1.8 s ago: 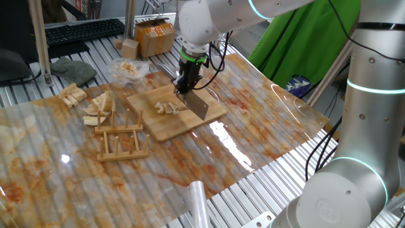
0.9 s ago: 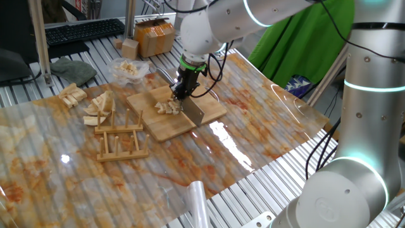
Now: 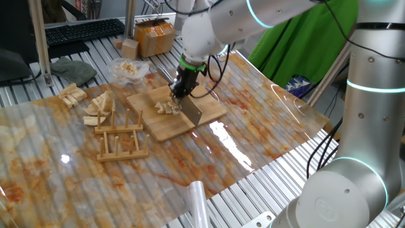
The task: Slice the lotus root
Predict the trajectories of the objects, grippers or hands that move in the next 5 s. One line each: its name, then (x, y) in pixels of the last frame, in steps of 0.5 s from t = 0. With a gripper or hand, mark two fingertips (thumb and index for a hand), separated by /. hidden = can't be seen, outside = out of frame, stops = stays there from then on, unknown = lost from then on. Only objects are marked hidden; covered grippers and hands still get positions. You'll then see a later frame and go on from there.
steel cleaver: (184, 103) (186, 100) (189, 97) (189, 100) (189, 102) (189, 101) (189, 101) (192, 99) (192, 98) (193, 100) (192, 104)
gripper: (178, 100)/(178, 100) (180, 96)/(180, 96) (183, 96)/(183, 96) (184, 99)/(184, 99) (181, 105)/(181, 104) (180, 104)/(180, 103) (183, 100)/(183, 100) (185, 98)/(185, 98) (186, 97)/(186, 97) (187, 99)/(187, 99) (185, 104)/(185, 104)

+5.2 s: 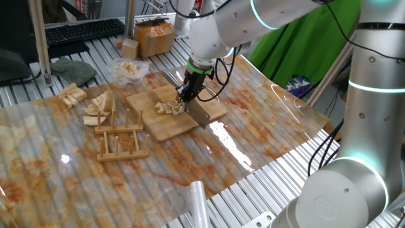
gripper: (185, 106)/(185, 106) (183, 106)/(183, 106) (182, 103)/(183, 103) (186, 99)/(186, 99) (188, 99)/(188, 98) (186, 102)/(186, 102) (186, 103)/(186, 103) (186, 103)/(186, 103) (188, 98)/(188, 98) (184, 103)/(184, 103) (183, 101)/(183, 101)

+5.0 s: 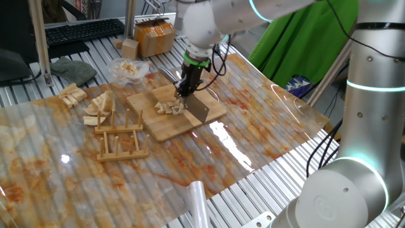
gripper: (182, 101)/(182, 101) (184, 101)/(184, 101) (188, 97)/(188, 97) (189, 97)/(189, 97) (185, 103)/(186, 103) (183, 103)/(184, 103) (184, 102)/(184, 102) (189, 97)/(189, 97) (190, 97)/(191, 97) (188, 104)/(188, 104) (188, 103)/(188, 103)

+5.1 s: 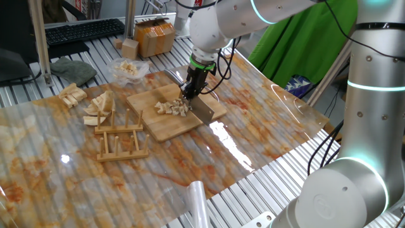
steel cleaver: (194, 104) (193, 103) (193, 102) (195, 99) (197, 97) (197, 97) (196, 96) (195, 96) stops

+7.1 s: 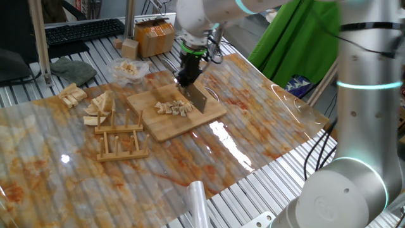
steel cleaver: (189, 92) (198, 96) (197, 96) (192, 92) (188, 90) (187, 89) (187, 89) (187, 88) (187, 88) (176, 93) (165, 98)
human hand: outside outside (99, 9)/(96, 17) (144, 60)/(140, 69) (171, 75)/(166, 83) (164, 68)/(160, 75) (150, 58)/(148, 65) (123, 38)/(121, 45) (84, 9)/(81, 16) (81, 14)/(79, 20) (78, 18)/(77, 24)
gripper: (186, 93)/(186, 93) (190, 95)/(190, 95) (190, 95)/(190, 95) (184, 90)/(184, 90) (181, 87)/(182, 87) (180, 85)/(180, 84) (180, 85)/(180, 85) (181, 87)/(181, 86) (179, 88)/(179, 88) (167, 94)/(168, 94) (156, 97)/(156, 97)

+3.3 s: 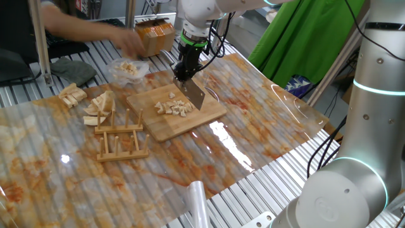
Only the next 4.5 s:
steel cleaver: (187, 88) (187, 88) (181, 91) (169, 96) (160, 100) (160, 100) (164, 98) (160, 100) (156, 101) (157, 102)
human hand: (142, 52)/(141, 59) (93, 16)/(91, 23) (82, 12)/(80, 18) (79, 16)/(78, 22) (76, 20)/(76, 25) (76, 21)/(75, 26) stops
gripper: (181, 86)/(181, 86) (180, 87)/(180, 87) (173, 91)/(173, 91) (160, 97)/(160, 97) (154, 98)/(154, 98) (155, 97)/(155, 97) (162, 95)/(162, 95) (152, 98)/(153, 98) stops

